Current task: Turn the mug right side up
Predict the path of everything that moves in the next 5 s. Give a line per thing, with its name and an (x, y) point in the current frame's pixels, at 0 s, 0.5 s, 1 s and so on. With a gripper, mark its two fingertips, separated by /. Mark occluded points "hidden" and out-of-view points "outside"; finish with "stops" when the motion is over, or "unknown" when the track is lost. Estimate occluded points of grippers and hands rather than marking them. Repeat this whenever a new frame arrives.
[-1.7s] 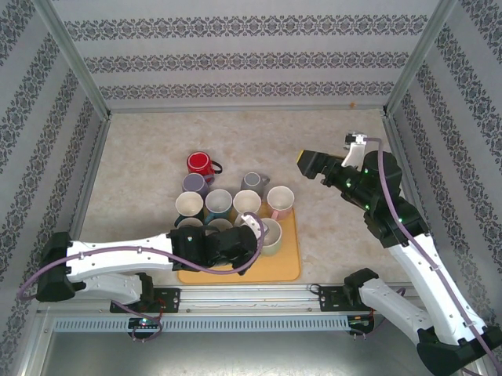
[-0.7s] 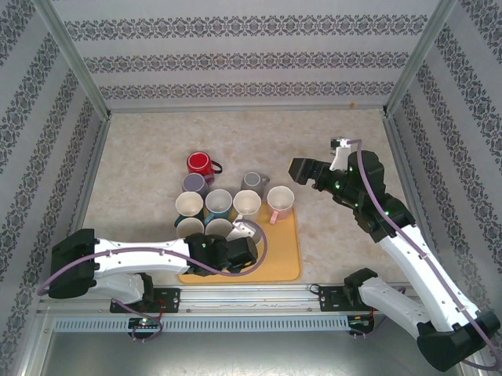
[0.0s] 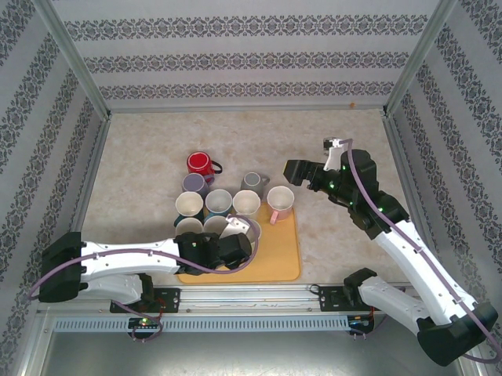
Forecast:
gray mug: (253, 185) (253, 185) (253, 185) (255, 184) (266, 182) (276, 180) (276, 180) (277, 180) (280, 171) (281, 143) (272, 133)
robot's left gripper: (233, 243)/(242, 248) (229, 225)/(239, 231) (206, 192)/(216, 195) (202, 192)/(212, 196) (201, 192)/(212, 196) (202, 192)/(212, 196) (204, 193)/(214, 197) (205, 193)/(215, 197) (205, 192)/(215, 196) (204, 192)/(216, 196) (237, 180)/(247, 182)
robot's right gripper: (286, 164)/(308, 167) (274, 167)/(297, 165) (250, 168)/(273, 160) (239, 177)/(262, 165) (247, 178)/(268, 167) (257, 171)/(280, 163) (264, 178)/(285, 165) (267, 182)/(284, 168) (273, 175)/(284, 168) (287, 130)/(299, 134) (280, 129)/(284, 139)

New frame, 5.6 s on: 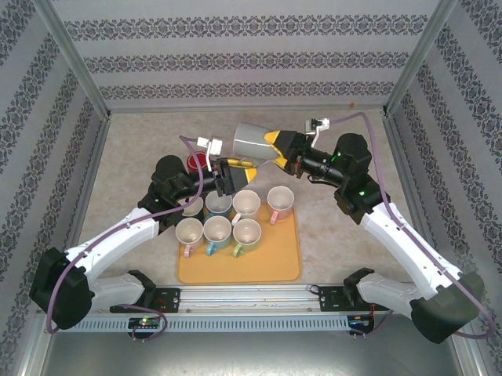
gray mug: (255, 143) (248, 151) (248, 156) (267, 192) (285, 228) (287, 231) (283, 230) stops
robot's left gripper: (252, 165)/(256, 171) (250, 172)/(250, 175) (245, 178)/(247, 180) (272, 230)/(275, 234) (271, 244)/(274, 247) (272, 246)/(276, 249) (268, 246)/(271, 248) (266, 242)/(275, 249) (268, 228)/(279, 237) (194, 176)/(212, 177) (180, 162)/(203, 162)
robot's right gripper: (267, 139)/(268, 149) (262, 147)/(261, 155) (285, 142)/(293, 153) (316, 142)/(341, 153) (311, 155)/(337, 165) (310, 160)/(335, 169) (308, 159)/(334, 168) (306, 160)/(332, 168) (288, 165)/(314, 165) (244, 167)/(270, 158) (231, 171)/(255, 159)

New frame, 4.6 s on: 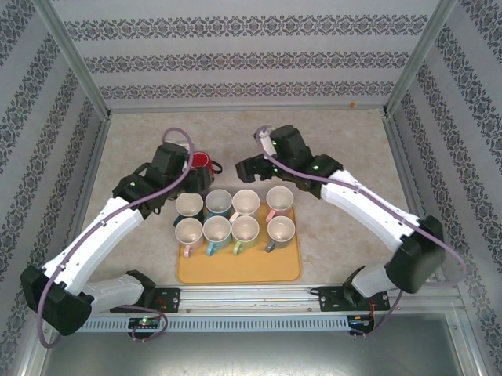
red mug with black handle: (202, 165) (202, 165) (203, 165) (205, 164) (208, 164) (222, 162) (231, 161) (232, 156) (238, 128) (245, 98) (245, 118)
robot's left gripper: (188, 175)/(207, 175) (181, 159)/(204, 160) (158, 149)/(178, 142) (151, 166)/(168, 154) (151, 164)/(168, 152) (152, 163)/(168, 151) (158, 160)/(174, 148) (161, 159)/(176, 148) (161, 155)/(175, 144) (179, 143)/(193, 135) (225, 153)/(232, 151)
robot's right gripper: (241, 167)/(266, 157) (231, 172)/(255, 159) (206, 161)/(225, 146) (183, 161)/(202, 147) (191, 162)/(207, 149) (212, 151)/(232, 143) (216, 154)/(235, 141) (222, 163)/(239, 149) (225, 158)/(241, 149) (240, 97)/(257, 100) (248, 109)/(254, 122)

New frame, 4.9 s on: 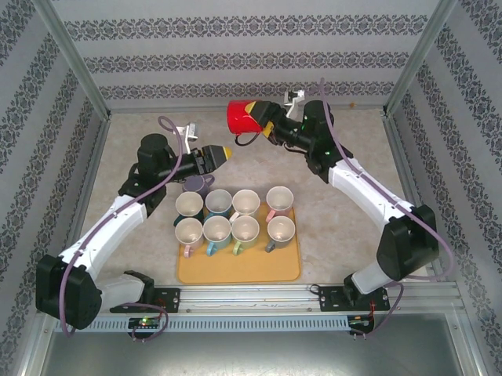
red mug with black handle: (246, 118) (238, 115) (237, 118) (235, 119) (234, 123) (244, 152) (267, 227) (267, 263) (261, 264) stops
robot's left gripper: (222, 154)/(231, 152) (233, 140)/(236, 139) (237, 140)/(237, 140) (235, 139)/(236, 139) (234, 140)/(234, 140) (227, 157)/(228, 158) (254, 254)/(255, 259) (249, 268)/(251, 272) (243, 269)/(245, 273) (244, 268)/(246, 272) (245, 262)/(251, 277)
robot's right gripper: (248, 109)/(255, 121) (243, 107)/(245, 120) (241, 112)/(242, 125) (240, 111)/(241, 124) (238, 112)/(239, 125) (274, 109)/(277, 119) (294, 126)/(310, 130) (290, 137)/(307, 140) (282, 144)/(300, 145) (277, 148)/(295, 147) (276, 148)/(294, 147)

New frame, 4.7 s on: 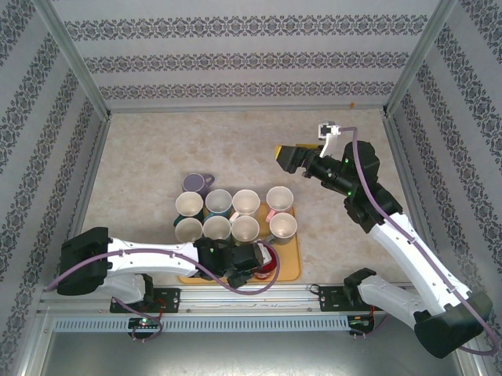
purple mug: (196, 186) (196, 186) (196, 186) (196, 186) (197, 186) (214, 180) (224, 175) (224, 175) (224, 170) (229, 141) (234, 113)
robot's left gripper: (245, 266)/(248, 273) (246, 256)/(253, 272) (196, 187)/(212, 191) (119, 184)/(144, 176) (124, 183)/(149, 176) (127, 182)/(153, 176) (133, 182)/(159, 176) (137, 181)/(163, 176) (138, 181)/(164, 177) (139, 181)/(163, 176) (170, 162)/(190, 166)
robot's right gripper: (277, 148)/(295, 147) (274, 145)/(292, 145) (232, 139)/(254, 135) (189, 171)/(208, 158) (182, 186)/(200, 172) (193, 174)/(212, 163) (205, 166)/(224, 152) (210, 172)/(228, 156) (215, 179)/(230, 165) (217, 171)/(232, 159) (225, 111)/(246, 106)

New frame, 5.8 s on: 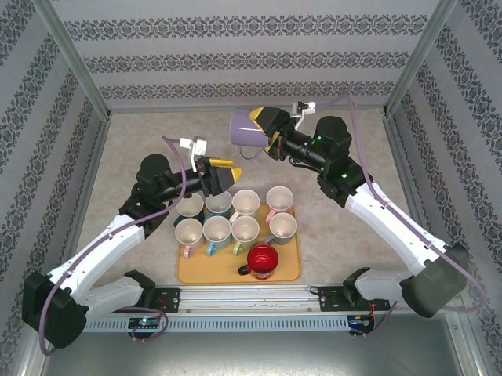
purple mug: (250, 130) (250, 134) (249, 135) (247, 138) (233, 171) (213, 225) (216, 239) (219, 254) (221, 261) stops
robot's left gripper: (233, 164)/(241, 171) (245, 155)/(247, 160) (249, 155)/(249, 158) (250, 156)/(249, 157) (228, 176)/(230, 179) (202, 242)/(205, 245) (201, 268)/(204, 271) (205, 276)/(208, 279) (210, 273)/(214, 276) (210, 272)/(216, 278) (210, 269)/(222, 280)
robot's right gripper: (252, 115)/(255, 132) (253, 120)/(254, 138) (252, 122)/(252, 140) (252, 122)/(251, 140) (284, 118)/(290, 135) (292, 134)/(312, 146) (291, 136)/(312, 146) (289, 140)/(310, 150) (288, 139)/(308, 148) (286, 140)/(307, 149) (284, 141)/(305, 149)

